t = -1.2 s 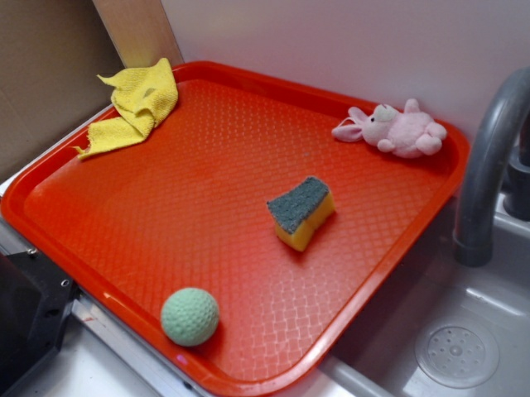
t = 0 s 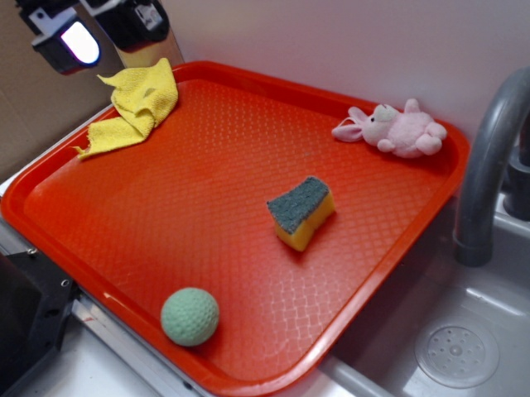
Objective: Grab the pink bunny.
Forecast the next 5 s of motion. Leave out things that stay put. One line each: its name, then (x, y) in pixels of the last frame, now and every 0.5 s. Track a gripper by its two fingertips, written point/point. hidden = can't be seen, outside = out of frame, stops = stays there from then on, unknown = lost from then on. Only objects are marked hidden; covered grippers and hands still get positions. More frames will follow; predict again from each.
pink plush bunny: (396, 131) (396, 131) (396, 131) (396, 131) (396, 131) (398, 132) (403, 135) (396, 134) (381, 126) stops
black robot gripper: (84, 66)/(143, 45) (99, 68)/(160, 45) (163, 75)/(224, 50) (245, 92)/(307, 70) (295, 113)/(356, 97) (338, 133)/(397, 124) (354, 143)/(409, 141) (339, 137)/(378, 136) (227, 86)/(256, 82) (204, 80)/(250, 66) (248, 101)/(312, 81)

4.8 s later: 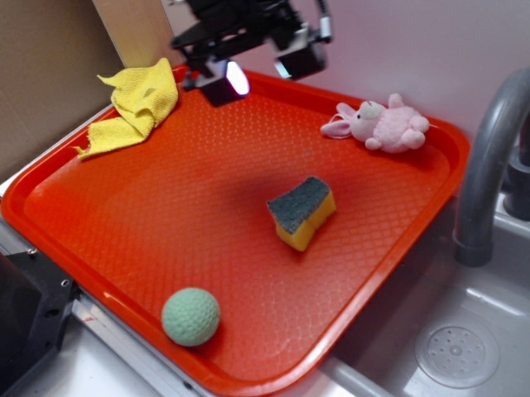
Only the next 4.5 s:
pink plush bunny: (381, 126) (381, 126) (387, 132) (411, 145) (412, 142) (414, 145) (418, 154) (388, 158) (279, 115) (176, 72)
black robot gripper: (234, 99)/(296, 77) (269, 105)/(336, 86) (299, 127)/(364, 111) (324, 132)/(386, 122) (324, 124)/(385, 113) (352, 131)/(415, 123) (371, 145)/(430, 141) (348, 148)/(395, 147) (243, 105)/(284, 102) (142, 60)/(179, 55)

